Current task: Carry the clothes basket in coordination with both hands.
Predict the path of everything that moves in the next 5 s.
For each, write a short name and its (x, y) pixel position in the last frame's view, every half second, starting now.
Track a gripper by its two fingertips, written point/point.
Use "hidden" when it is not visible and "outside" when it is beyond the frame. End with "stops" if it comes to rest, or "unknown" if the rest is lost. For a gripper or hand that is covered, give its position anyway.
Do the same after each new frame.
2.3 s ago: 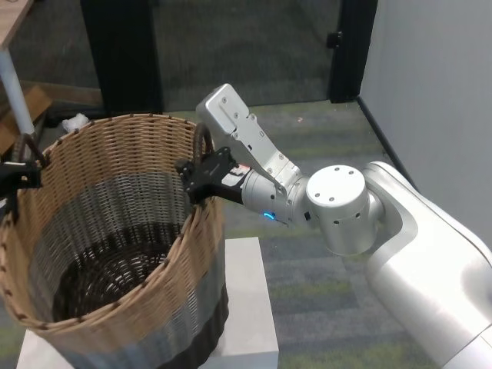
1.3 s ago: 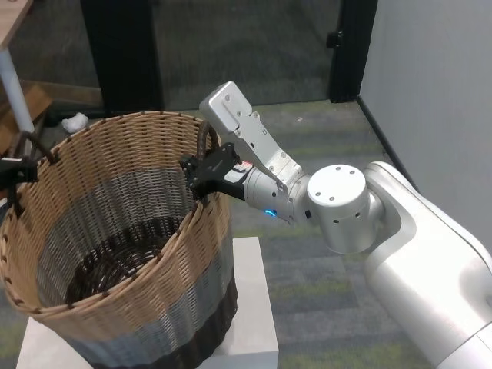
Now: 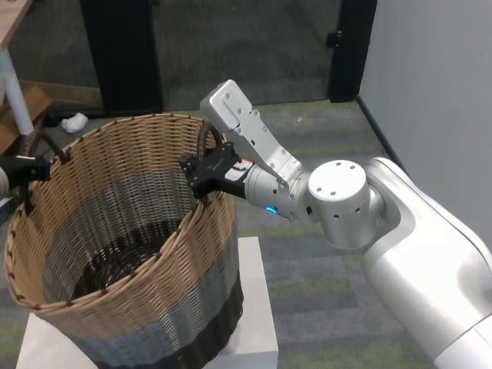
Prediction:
woven clothes basket: (130, 244) (124, 249) (127, 253) (135, 258) (136, 257) (139, 257) (145, 257) (151, 256) stops
robot's left gripper: (35, 149)/(37, 149) (32, 148)/(40, 149) (25, 146)/(48, 150) (16, 145)/(56, 151) stops
robot's right gripper: (178, 164)/(180, 162) (176, 165)/(181, 161) (170, 169)/(183, 156) (163, 175)/(189, 150) (160, 178)/(193, 147) (160, 181)/(193, 150) (173, 202)/(203, 170) (199, 215)/(226, 184) (215, 199)/(243, 170) (225, 200)/(252, 172) (233, 188)/(261, 161)

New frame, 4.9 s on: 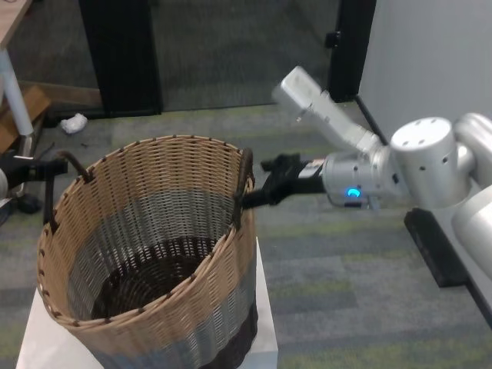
robot's left gripper: (12, 145)/(59, 152) (12, 145)/(59, 152) (12, 145)/(59, 152) (14, 143)/(61, 150) (18, 130)/(65, 139) (10, 101)/(60, 114) (4, 59)/(57, 78) (11, 30)/(66, 50) (22, 24)/(75, 41) (27, 26)/(79, 43) (27, 25)/(80, 42)
robot's right gripper: (232, 194)/(259, 166) (236, 150)/(268, 126) (224, 93)/(263, 74) (217, 68)/(260, 51) stops

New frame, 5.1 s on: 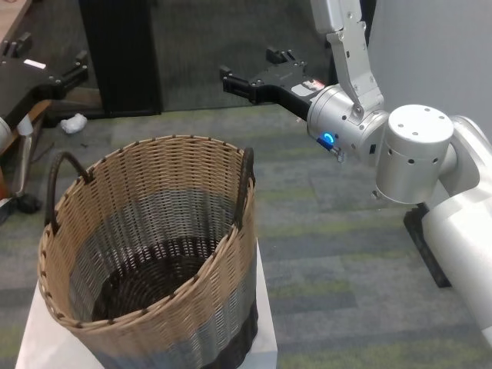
woven clothes basket: (152, 256) (119, 265) (68, 281) (37, 312) (6, 344) hidden hidden hidden hidden hidden hidden

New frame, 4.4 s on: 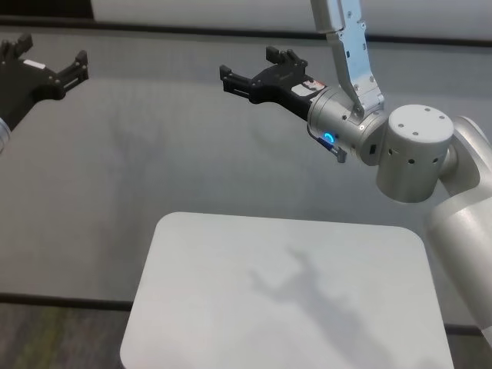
robot's left gripper: (26, 25)/(79, 42) (26, 25)/(79, 42) (26, 25)/(79, 42) (26, 25)/(79, 42) (26, 25)/(79, 42) (46, 29)/(96, 47) (85, 43)/(130, 60) (110, 54)/(155, 69) (129, 56)/(173, 72) (140, 63)/(183, 80) (148, 74)/(188, 93)
robot's right gripper: (219, 71)/(262, 54) (219, 71)/(262, 54) (219, 71)/(262, 54) (219, 71)/(262, 54) (219, 71)/(262, 54) (225, 74)/(268, 58) (244, 85)/(287, 69) (259, 93)/(303, 77) (267, 94)/(311, 79) (270, 98)/(314, 83) (272, 110)/(316, 95)

